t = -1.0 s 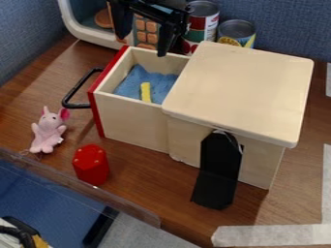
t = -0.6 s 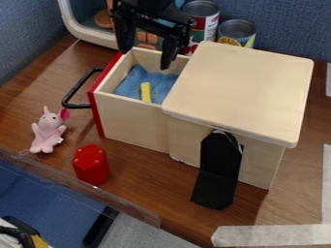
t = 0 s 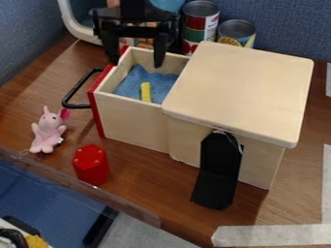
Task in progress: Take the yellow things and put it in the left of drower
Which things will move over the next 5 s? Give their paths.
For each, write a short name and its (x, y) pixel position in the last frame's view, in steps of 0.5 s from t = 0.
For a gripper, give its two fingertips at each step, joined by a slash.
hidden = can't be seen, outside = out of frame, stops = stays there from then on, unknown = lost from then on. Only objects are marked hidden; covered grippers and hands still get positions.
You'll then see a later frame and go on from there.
yellow stick: (146, 93) (146, 93) (146, 93) (146, 93) (145, 94) (144, 96) (142, 89) (124, 67) (90, 40) (64, 41) (50, 63)
black robot gripper: (115, 65)/(158, 67) (110, 81)/(153, 77) (115, 93)/(156, 82) (118, 97)/(157, 87) (122, 103)/(161, 93) (131, 103)/(153, 97) (134, 93)/(147, 90) (117, 73)/(131, 68) (84, 49)/(98, 44) (57, 49)/(70, 44) (43, 69)/(54, 64)

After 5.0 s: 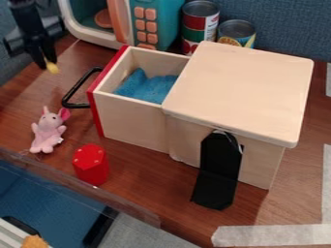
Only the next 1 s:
yellow stick: (50, 63) (46, 79) (45, 83)
black robot gripper: (43, 69)/(54, 64) (40, 85)/(52, 81) (26, 85)/(57, 78)

